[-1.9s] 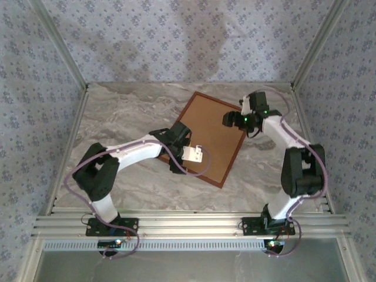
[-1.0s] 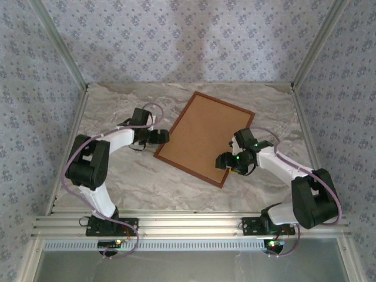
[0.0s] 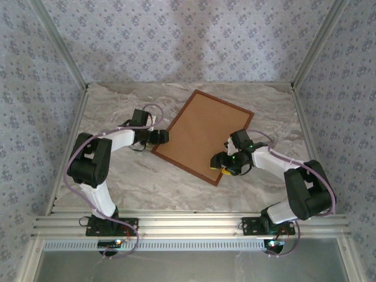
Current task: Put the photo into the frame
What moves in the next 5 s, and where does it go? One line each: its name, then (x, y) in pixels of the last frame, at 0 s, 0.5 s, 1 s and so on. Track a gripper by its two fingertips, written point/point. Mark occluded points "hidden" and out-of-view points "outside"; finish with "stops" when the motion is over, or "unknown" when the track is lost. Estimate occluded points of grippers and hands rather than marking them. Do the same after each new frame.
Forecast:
robot's left gripper: (155, 141)/(168, 139) (159, 143)/(171, 142) (160, 151)/(173, 150) (154, 152)/(169, 150) (152, 150)/(165, 148) (151, 153)/(164, 150) (159, 161)/(171, 156) (165, 167)/(177, 161) (170, 165)/(180, 159) (171, 164)/(181, 159) (172, 163)/(180, 156)
robot's right gripper: (211, 167)/(222, 171) (211, 166)/(220, 171) (217, 170)/(229, 172) (222, 168)/(235, 170) (221, 165)/(234, 169) (222, 162)/(236, 165) (225, 109)/(241, 111) (226, 98)/(240, 101) (229, 102)/(242, 106) (229, 103)/(240, 107) (234, 108)/(244, 111)

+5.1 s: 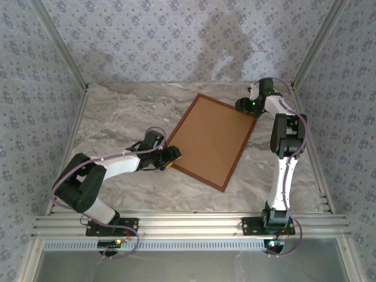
wooden picture frame: (210, 140) (213, 138) (214, 137) (214, 137) (213, 139) (205, 140) (192, 142) (192, 142) (193, 141) (195, 140) (195, 139)
robot's left gripper: (172, 163)/(180, 156) (175, 158)/(182, 150) (164, 153)/(174, 145) (166, 163)/(176, 155) (167, 161)/(177, 152) (162, 148)/(171, 138) (142, 137)/(152, 128) (146, 145)/(157, 138) (149, 144)/(159, 138) (153, 143)/(162, 137) (154, 143)/(162, 137)
robot's right gripper: (235, 109)/(245, 111) (227, 120)/(236, 124) (229, 108)/(243, 111) (243, 100)/(258, 106) (244, 109)/(257, 114) (250, 125)/(260, 132) (239, 141)/(251, 148) (231, 127)/(243, 132) (230, 127)/(242, 132) stops

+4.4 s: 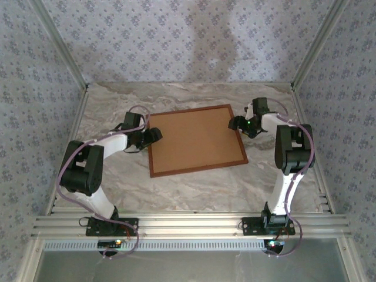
wooden picture frame: (194, 140) (195, 139) (196, 137) (196, 136) (196, 137) (189, 142) (185, 144) (185, 144) (186, 143) (185, 141) (185, 140)
robot's left gripper: (151, 143)/(161, 137) (154, 143)/(162, 137) (155, 140)/(163, 135) (155, 138)/(164, 134) (156, 138)/(167, 137) (157, 139)/(171, 138) (141, 128)/(155, 125) (140, 130)/(154, 126) (144, 129)/(155, 126) (146, 126)/(156, 123) (150, 124)/(160, 123)
robot's right gripper: (229, 127)/(241, 133) (229, 127)/(239, 133) (230, 126)/(238, 132) (230, 126)/(238, 132) (230, 126)/(238, 132) (222, 133)/(231, 138) (221, 130)/(231, 135) stops

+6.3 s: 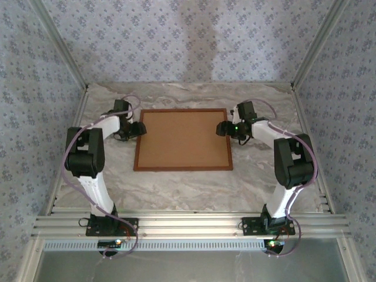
robot's left gripper: (133, 137)/(144, 133) (141, 134)/(146, 133) (143, 134)/(147, 133) stops
robot's right gripper: (218, 132)/(231, 134) (231, 120)/(241, 123) (229, 127)/(237, 128) (230, 126)/(237, 127) (229, 127)/(236, 126) (227, 127)/(235, 126) (231, 132)/(240, 129) (237, 154)/(245, 154) (233, 157)/(241, 157) (230, 157)/(238, 157) (229, 149)/(237, 149)

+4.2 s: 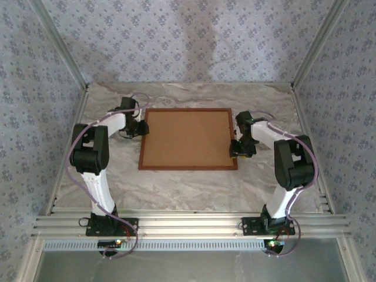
robot's left gripper: (144, 134)/(147, 133) (144, 133)/(147, 133) (144, 134)/(148, 133) (143, 134)/(150, 133) (140, 127)/(147, 125) (141, 129)/(147, 128) (141, 131)/(146, 130) (138, 132)/(144, 130) (140, 133)/(146, 131) (142, 134)/(147, 133) (143, 134)/(151, 132)
robot's right gripper: (233, 157)/(240, 157) (230, 157)/(238, 156) (230, 137)/(238, 139) (231, 136)/(235, 137) stops

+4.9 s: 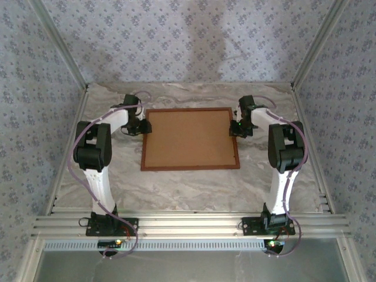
wooden picture frame: (190, 139) (190, 139) (190, 139) (190, 139) (191, 139) (192, 139) (194, 139) (196, 141) stops
robot's left gripper: (144, 134)/(150, 133) (134, 141)/(144, 138) (138, 155)/(144, 153) (139, 155)/(145, 154) (144, 156)/(149, 154) (145, 156)/(154, 154) (139, 144)/(151, 139) (152, 157)/(163, 153) (150, 148)/(165, 148) (166, 115)/(178, 117) (174, 119)/(178, 120)
robot's right gripper: (232, 135)/(235, 136) (232, 135)/(235, 136) (232, 135)/(235, 136) (232, 135)/(235, 136) (233, 134)/(237, 135) (234, 134)/(238, 134) (234, 124)/(245, 127) (225, 115)/(233, 118) (211, 109)/(224, 112) (233, 128)/(247, 132) (238, 130)/(252, 134)

